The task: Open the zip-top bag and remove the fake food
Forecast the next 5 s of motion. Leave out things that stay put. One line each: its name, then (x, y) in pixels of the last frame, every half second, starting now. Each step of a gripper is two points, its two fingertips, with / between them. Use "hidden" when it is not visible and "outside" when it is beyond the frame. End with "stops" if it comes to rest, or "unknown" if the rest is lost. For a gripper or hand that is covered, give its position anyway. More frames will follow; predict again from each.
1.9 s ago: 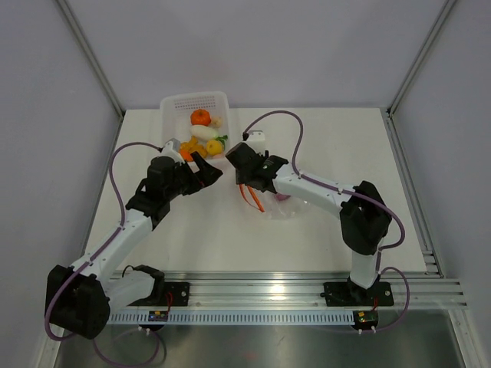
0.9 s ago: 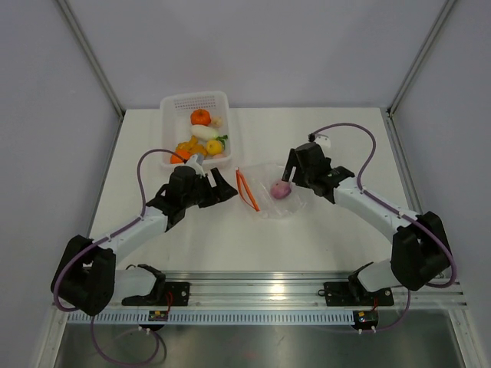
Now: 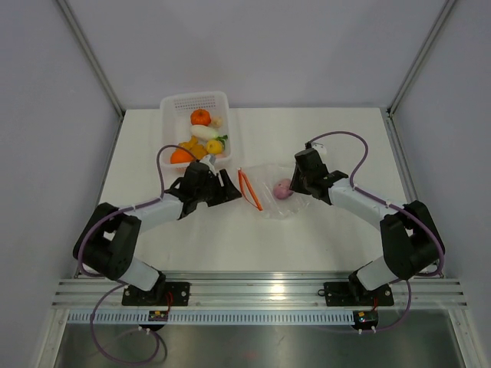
robot's left gripper: (228, 199)/(241, 194) (241, 188)/(250, 186) (249, 196)/(251, 195) (250, 201)/(258, 197) (252, 201)/(260, 197) (252, 201)/(260, 197) (253, 198)/(262, 194) (254, 197)/(262, 193) (254, 197)/(262, 193) (254, 197)/(264, 193) (258, 189)/(269, 186)

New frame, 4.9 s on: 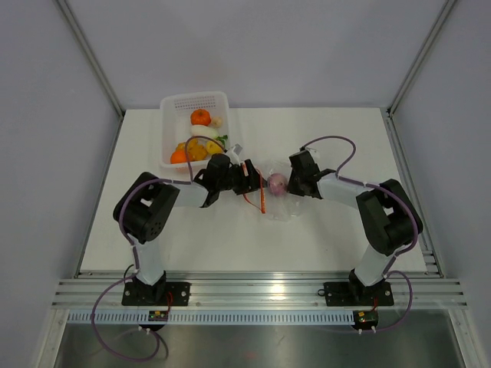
purple fake onion: (277, 183) (271, 182) (266, 180) (266, 179) (268, 178) (268, 178) (269, 179) (271, 179) (274, 178) (267, 181) (264, 182)
robot's right gripper: (290, 190)/(290, 190) (282, 189)/(282, 189) (277, 191)/(277, 191) (280, 191)/(280, 191) (282, 190)/(282, 190) (281, 190)/(281, 190) (278, 190)/(289, 191) (285, 183)/(297, 185) (289, 169)/(300, 171) (276, 177)/(287, 179) (274, 178)/(283, 180)

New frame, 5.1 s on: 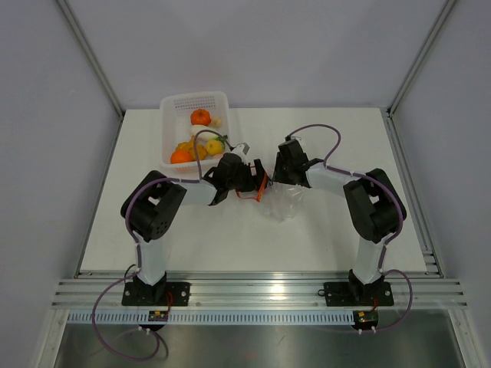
clear zip-top bag with orange zipper: (272, 192) (274, 192) (279, 192) (284, 193) (283, 194) (282, 195) (282, 196) (283, 196) (287, 196) stops
purple fake onion: (264, 182) (264, 184) (263, 185) (253, 180) (233, 163) (205, 139) (188, 128) (189, 137) (182, 132) stops
robot's left gripper: (255, 184)/(272, 182) (258, 185)/(271, 183) (259, 185)/(272, 184) (247, 182)/(261, 180) (225, 164)/(237, 158) (189, 135)/(198, 124) (178, 133)/(191, 120) (174, 138)/(191, 123) (190, 159)/(210, 147) (173, 182)/(192, 174) (156, 180)/(175, 173)
robot's right gripper: (274, 178)/(282, 179) (274, 178)/(280, 179) (290, 179)/(296, 181) (293, 179)/(298, 181) (293, 179)/(298, 181) (292, 181)/(296, 183) (291, 182)/(296, 184) (290, 179)/(298, 183) (288, 170)/(309, 178) (312, 171)/(333, 175) (320, 167)/(340, 172)

